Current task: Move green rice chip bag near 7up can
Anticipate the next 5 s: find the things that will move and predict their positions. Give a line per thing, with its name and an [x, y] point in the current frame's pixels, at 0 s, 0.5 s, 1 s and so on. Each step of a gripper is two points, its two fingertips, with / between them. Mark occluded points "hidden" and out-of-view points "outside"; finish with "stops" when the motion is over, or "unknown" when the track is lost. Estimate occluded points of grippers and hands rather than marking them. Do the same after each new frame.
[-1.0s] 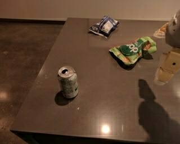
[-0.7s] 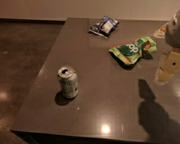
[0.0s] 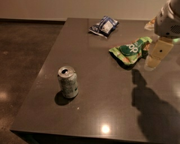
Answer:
green rice chip bag: [133, 50] [133, 50] [133, 50] [133, 50] [133, 50] [133, 50] [133, 51] [132, 51] [129, 51] [124, 52] [119, 56]
robot gripper: [148, 69]/[146, 28] [142, 62]/[140, 25] [139, 56]/[137, 23] [140, 57]/[136, 26] [141, 59]/[136, 30] [140, 61]/[134, 34] [138, 60]/[134, 38] [136, 58]/[133, 42] [134, 56]/[131, 44] [130, 56]/[127, 44] [125, 60]/[122, 48]

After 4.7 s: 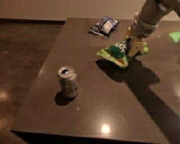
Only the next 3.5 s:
green rice chip bag: [123, 52] [117, 58] [112, 64] [106, 70] [103, 73] [101, 74] [101, 75] [102, 76]
robot gripper: [128, 57]/[126, 44] [124, 62]/[121, 49] [119, 68]/[115, 55] [114, 73]/[110, 59] [110, 76]/[107, 63] [107, 77]/[104, 63] [110, 80]/[100, 55] [114, 84]/[96, 47]

